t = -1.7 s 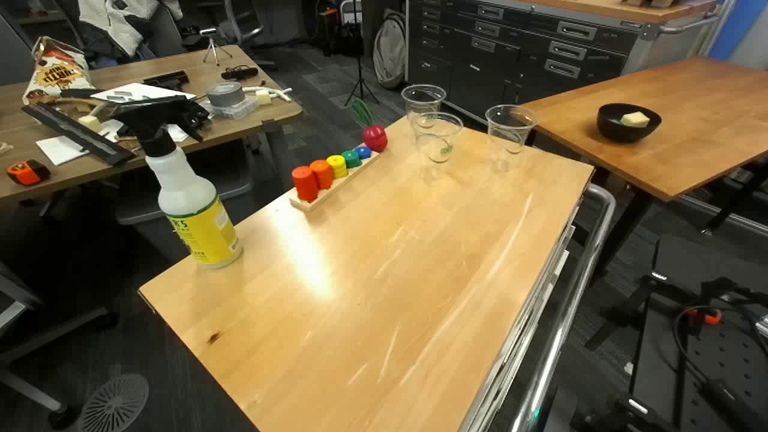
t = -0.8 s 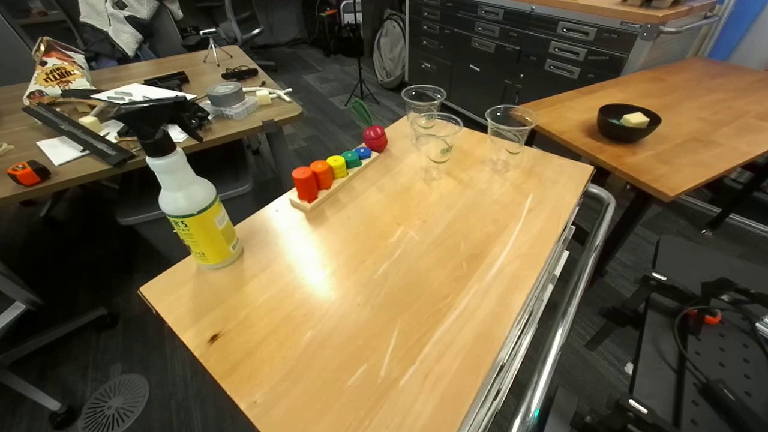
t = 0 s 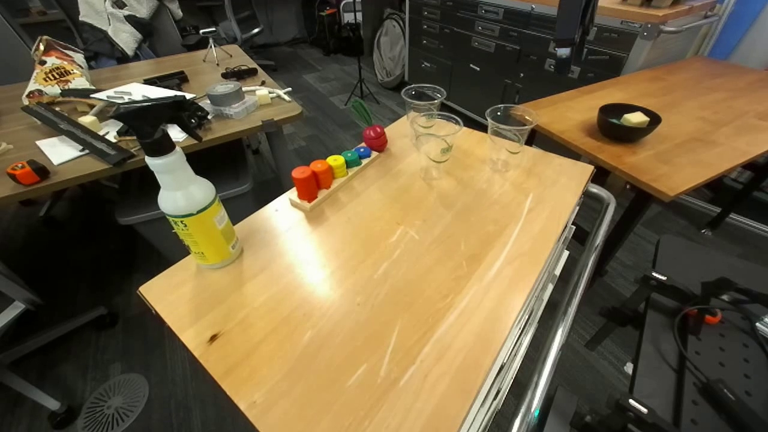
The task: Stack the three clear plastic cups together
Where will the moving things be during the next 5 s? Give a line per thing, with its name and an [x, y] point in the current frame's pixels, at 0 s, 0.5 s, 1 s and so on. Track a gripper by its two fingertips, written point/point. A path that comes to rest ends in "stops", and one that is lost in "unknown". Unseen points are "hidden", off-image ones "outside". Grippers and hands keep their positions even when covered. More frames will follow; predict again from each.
clear plastic cup: [508, 136] [508, 136] [508, 136] [508, 136] [507, 133] [508, 125] [492, 86] [473, 52] [445, 95] [437, 106] [445, 116]
black robot gripper: [562, 72]/[575, 62] [541, 96]/[556, 83] [528, 112]/[542, 97] [516, 126]/[529, 112] [519, 122]/[526, 113] [523, 113]/[526, 109] [507, 64]/[511, 59] [489, 19]/[493, 16] [457, 64]/[463, 60] [446, 77]/[452, 72] [452, 92]/[458, 86]

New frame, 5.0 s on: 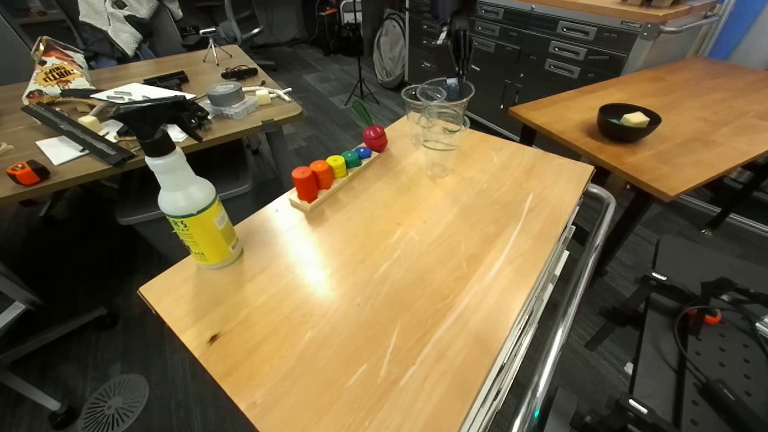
clear plastic cup: [445, 116] [454, 140] [454, 142] [454, 142] [453, 143] [456, 144] [470, 113] [483, 37] [467, 17] [451, 28] [441, 40]
clear plastic cup: [442, 143] [453, 146] [453, 146] [452, 146] [452, 147] [455, 148] [469, 118] [481, 41] [466, 22] [450, 33] [440, 45]
black robot gripper: [452, 92]/[458, 86] [461, 114]/[468, 105] [460, 111]/[471, 98] [460, 116]/[473, 100] [460, 133]/[467, 123] [465, 138]/[469, 132] [481, 107]/[484, 101] [494, 19]/[498, 18] [479, 0]/[483, 0] [462, 8]/[465, 4] [452, 19]/[455, 14]

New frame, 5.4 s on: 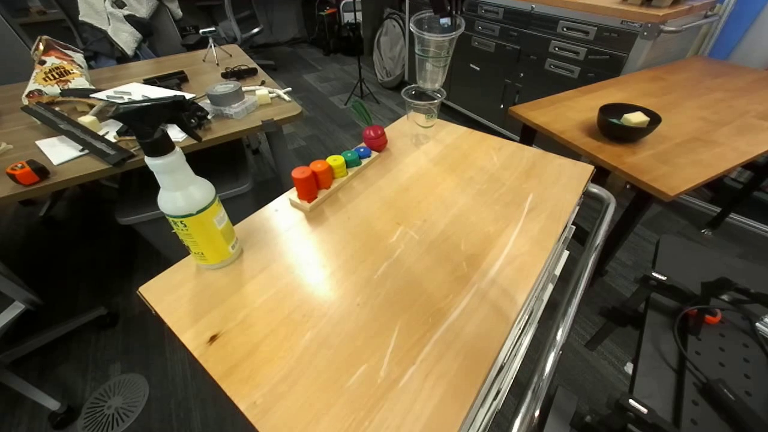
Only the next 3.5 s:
clear plastic cup: [434, 49] [432, 64] [435, 64] [430, 71] [428, 94] [427, 108] stops
clear plastic cup: [433, 54] [431, 69] [434, 69] [429, 76] [427, 98] [426, 112] stops
black robot gripper: [445, 29]/[449, 24] [444, 43]/[448, 39] [447, 43]/[451, 39] [440, 53]/[444, 48] [433, 64]/[447, 55] [430, 70]/[450, 59] outside outside

